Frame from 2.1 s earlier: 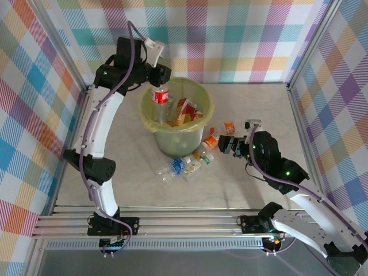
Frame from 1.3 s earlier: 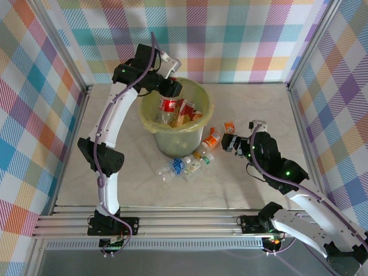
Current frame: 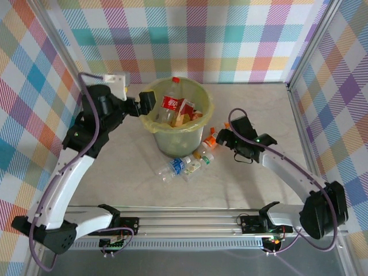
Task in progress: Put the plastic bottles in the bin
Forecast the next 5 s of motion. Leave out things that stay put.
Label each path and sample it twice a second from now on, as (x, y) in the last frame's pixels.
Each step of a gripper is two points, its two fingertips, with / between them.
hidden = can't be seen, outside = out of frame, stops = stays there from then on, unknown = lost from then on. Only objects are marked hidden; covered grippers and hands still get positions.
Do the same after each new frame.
orange-label bottle with gold cap: (210, 142) (210, 142) (210, 142) (210, 142) (211, 138) (219, 131) (235, 128) (232, 115) (219, 99) (194, 97) (190, 101)
robot's left gripper: (126, 86)/(151, 90) (120, 103)/(143, 102) (119, 102)/(143, 101) (121, 103)/(145, 101) (122, 103)/(145, 102) (123, 103)/(147, 102) (123, 104)/(146, 103) (121, 105)/(145, 103) (120, 108)/(143, 106) stops
robot's right gripper: (223, 137)/(241, 146) (214, 135)/(231, 145) (211, 134)/(225, 143) (211, 133)/(220, 141) (212, 130)/(220, 136) (221, 117)/(229, 124) (239, 114)/(250, 120) (242, 98)/(253, 101) (220, 81)/(231, 84) (189, 74)/(200, 76) (183, 85)/(195, 87)

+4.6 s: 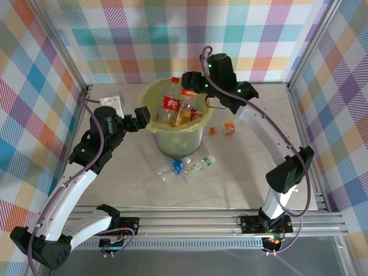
orange-label bottle with gold cap: (189, 98) (190, 102) (195, 105) stops
clear bottle with orange cap: (227, 128) (227, 128) (227, 128) (227, 128) (227, 128) (227, 128) (227, 128) (227, 128) (228, 128) (231, 129) (234, 122)
robot's left gripper: (120, 109)/(144, 107) (121, 109)/(144, 107) (118, 110)/(142, 108) (115, 111)/(139, 108) (115, 111)/(139, 109) (116, 111)/(140, 109) (117, 111)/(140, 109) (117, 112)/(141, 109) (118, 112)/(142, 110) (116, 112)/(139, 109) (105, 117)/(129, 110)
robot's right gripper: (186, 77)/(197, 78) (183, 86)/(195, 88) (183, 86)/(201, 88) (196, 70)/(220, 72) (234, 105)/(253, 114) (227, 118)/(244, 128) (226, 121)/(242, 132) (227, 118)/(242, 129) (226, 121)/(239, 131) (227, 124)/(235, 129) (231, 125)/(239, 129)

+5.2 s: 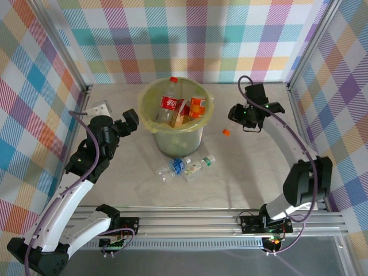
clear bottle with orange cap: (236, 117) (222, 95) (195, 91) (185, 98) (183, 102) (184, 106) (184, 110) stops
robot's left gripper: (105, 117)/(129, 110) (107, 118)/(130, 111) (108, 118)/(131, 111) (108, 118)/(131, 111) (108, 118)/(131, 111) (112, 118)/(134, 112) (119, 129)/(140, 126) (122, 145)/(142, 141) stops
robot's right gripper: (233, 115)/(241, 119) (221, 89)/(229, 91) (190, 89)/(199, 88) (179, 96)/(188, 95) (179, 96)/(195, 96) (182, 93)/(200, 92) (207, 113)/(229, 114) (214, 158)/(234, 164) (198, 162)/(217, 170) (192, 163)/(210, 171) (189, 163)/(206, 171)

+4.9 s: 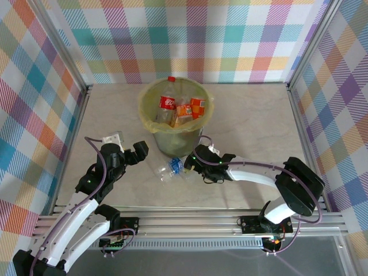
clear bottle with green neck band: (195, 167) (200, 166) (206, 166) (196, 143) (185, 120) (175, 97) (172, 107) (170, 116) stops
robot's left gripper: (123, 146)/(142, 141) (123, 146)/(142, 141) (122, 146)/(142, 141) (120, 146)/(139, 141) (119, 146)/(139, 141) (119, 147)/(139, 142) (120, 147)/(140, 142) (121, 146)/(140, 142) (130, 146)/(149, 146) (144, 150)/(161, 156) (151, 157)/(167, 166)
robot's right gripper: (190, 163)/(207, 171) (190, 167)/(207, 174) (199, 167)/(210, 172) (214, 160)/(225, 163) (206, 122)/(218, 121) (173, 107)/(184, 101) (168, 111)/(178, 105) (168, 114)/(182, 106) (167, 113)/(183, 105) (189, 108)/(212, 100) (221, 125)/(244, 126)

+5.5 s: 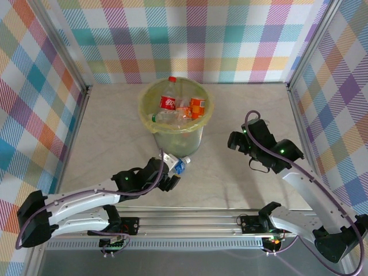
blue-label water bottle: (174, 169) hidden hidden hidden (178, 168) (186, 164) (181, 147) (168, 115) (155, 83) (156, 89) (156, 93)
robot's left gripper: (162, 161)/(176, 173) (167, 160)/(180, 173) (167, 162)/(179, 174) (169, 164)/(181, 176) (173, 168)/(182, 177) (180, 165)/(188, 175) (174, 148)/(184, 158) (151, 101)/(165, 106) (149, 88)/(162, 92) (147, 90)/(161, 93) (147, 91)/(164, 95)
robot's right gripper: (235, 137)/(258, 144) (239, 138)/(261, 147) (240, 138)/(261, 147) (240, 138)/(261, 147) (240, 138)/(261, 147) (241, 137)/(262, 146) (243, 138)/(264, 147) (242, 138)/(263, 147) stops

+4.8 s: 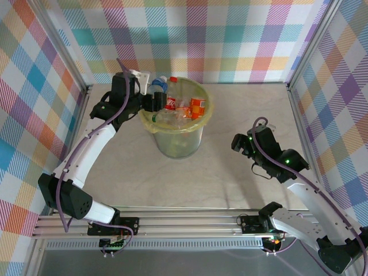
robot's left gripper: (147, 91)/(163, 95) (147, 90)/(164, 95) (141, 86)/(160, 91) (150, 91)/(159, 93) (148, 90)/(162, 93) (123, 81)/(148, 84) (87, 113)/(114, 107) (91, 136)/(115, 127) (98, 142)/(121, 135) (100, 146)/(121, 140) (112, 140)/(132, 138)
robot's right gripper: (240, 138)/(261, 147) (238, 138)/(260, 147) (238, 138)/(259, 147) (237, 138)/(259, 146) (237, 138)/(259, 146) (244, 136)/(266, 144) (243, 142)/(266, 148) (243, 145)/(265, 149) (240, 147)/(263, 148) (245, 143)/(268, 143) (249, 139)/(271, 140)

